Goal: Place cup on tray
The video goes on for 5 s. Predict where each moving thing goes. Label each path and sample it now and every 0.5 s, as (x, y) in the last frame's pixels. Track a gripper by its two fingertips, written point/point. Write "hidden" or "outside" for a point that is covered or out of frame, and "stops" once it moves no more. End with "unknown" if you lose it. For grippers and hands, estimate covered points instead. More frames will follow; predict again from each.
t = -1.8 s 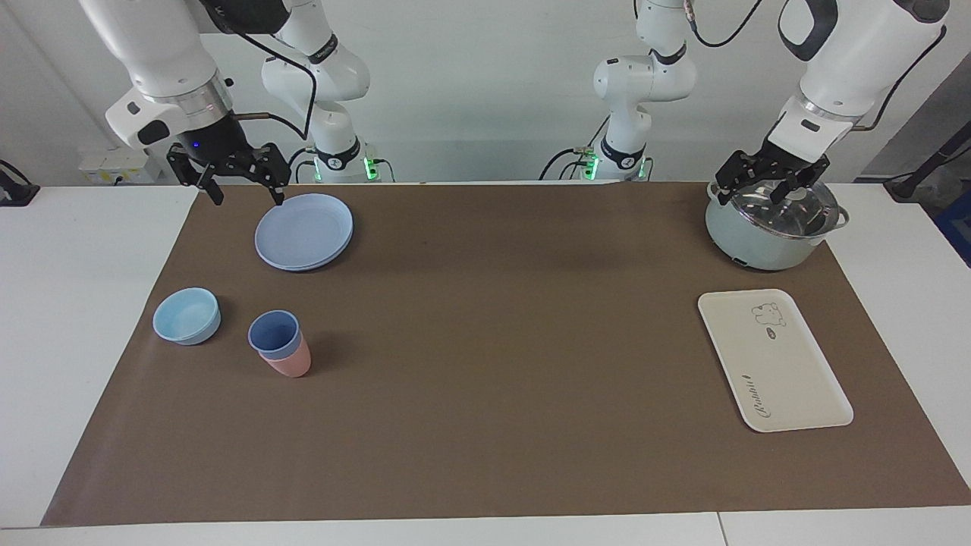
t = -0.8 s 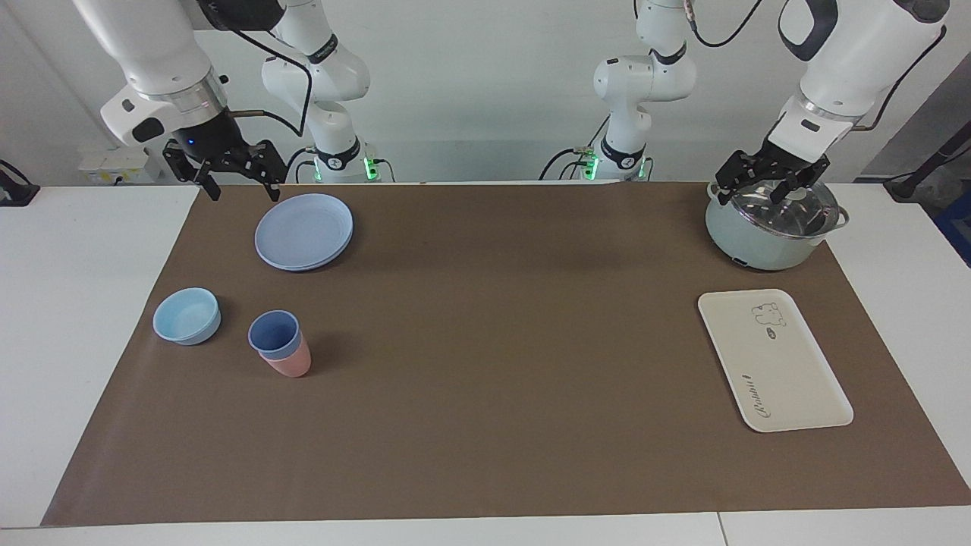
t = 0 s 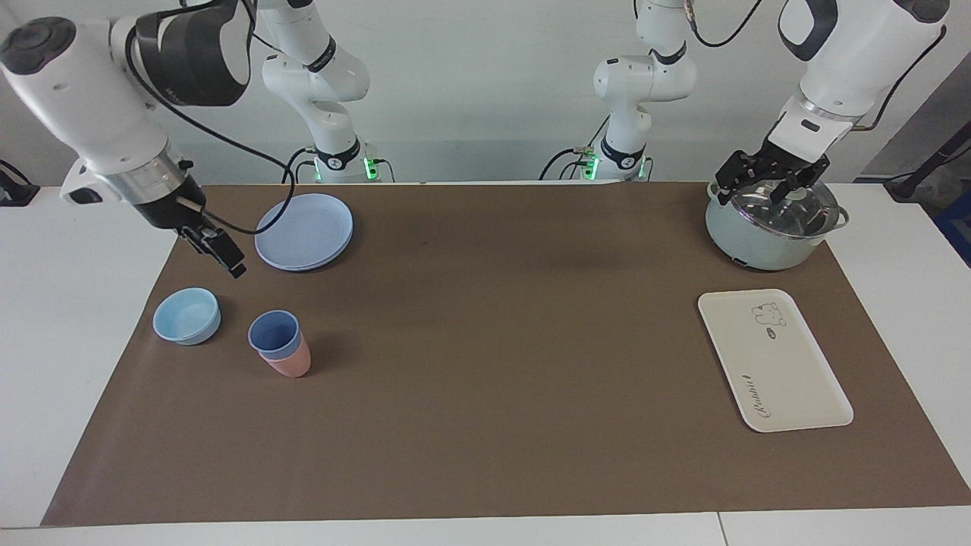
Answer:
blue cup: (279, 340) (279, 340) (279, 340) (279, 340) (281, 337) (284, 337) (327, 315) (380, 276) (429, 237) (468, 229) (473, 232)
pink cup: (284, 350) (284, 350) (284, 350) (284, 350) (285, 347) (288, 347) (330, 327) (379, 293) (425, 257) (460, 249) (465, 252)
robot's left gripper: (724, 201)/(773, 200) (724, 201)/(773, 200) (724, 201)/(773, 200) (724, 201)/(773, 200) (724, 201)/(773, 200) (724, 201)/(773, 200) (724, 201)/(773, 200) (724, 201)/(773, 200) (724, 201)/(773, 200) (718, 202)/(766, 199) (629, 210)/(671, 204)
robot's right gripper: (206, 251)/(239, 273) (201, 328)/(220, 359) (235, 350)/(246, 384) (266, 347)/(273, 382) (280, 333)/(282, 370) (294, 340)/(292, 378) (324, 331)/(325, 362) (383, 280)/(390, 311) (425, 244)/(432, 276) (458, 239)/(462, 273) (463, 243)/(466, 277)

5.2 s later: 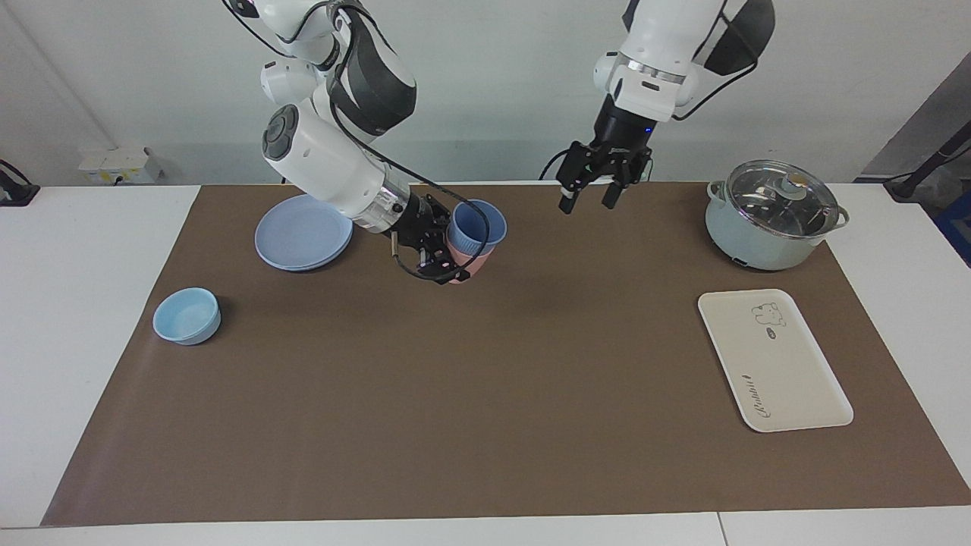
blue cup: (475, 234) (478, 232) (478, 234) (481, 231) (538, 227) (683, 242) (779, 290) (791, 335) (780, 349) stops
pink cup: (467, 253) (470, 252) (470, 253) (467, 255) (453, 265) (415, 294) (361, 326) (328, 344) (312, 346) (300, 344) (296, 343)
robot's left gripper: (570, 210)/(610, 205) (510, 230)/(539, 229) (499, 238)/(512, 237) (497, 235)/(501, 235) (545, 215)/(548, 214) (710, 230)/(712, 230) (822, 281)/(824, 280) (817, 333)/(819, 332) (798, 340)/(819, 332) (808, 265)/(849, 257) (708, 231)/(760, 232)
robot's right gripper: (463, 243)/(466, 277) (466, 243)/(469, 276) (466, 244)/(469, 277) (461, 247)/(464, 281) (455, 248)/(458, 281) (415, 286)/(418, 319) (365, 321)/(362, 355) (337, 336)/(331, 369) (326, 339)/(318, 372) (316, 335)/(308, 367) (286, 332)/(275, 368)

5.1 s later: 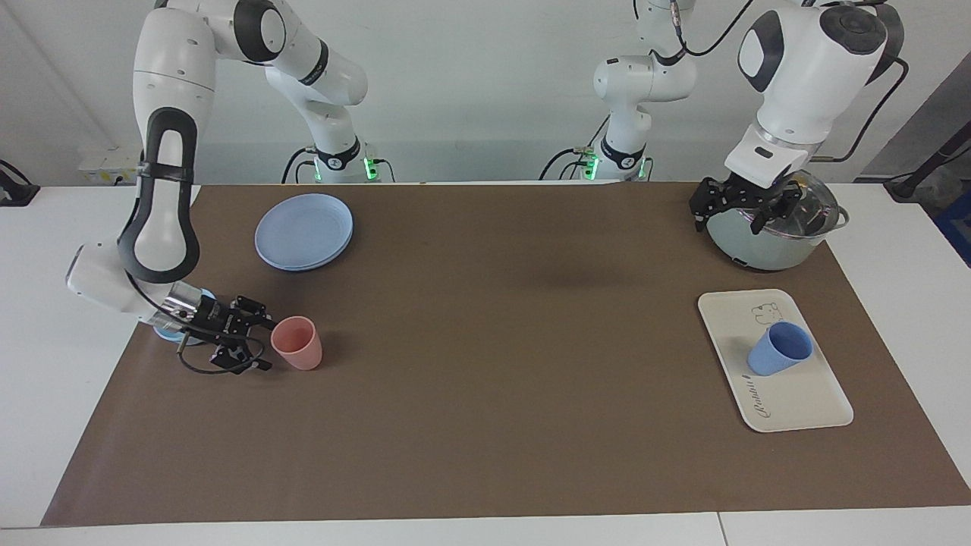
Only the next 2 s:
robot's left gripper: (701, 228)/(753, 229) (716, 184)/(772, 186) (710, 202)/(764, 204) stops
robot's right gripper: (280, 331)/(271, 366) (236, 313)/(258, 331) (227, 292)/(267, 296) (262, 242)/(312, 238) (251, 210)/(307, 207)

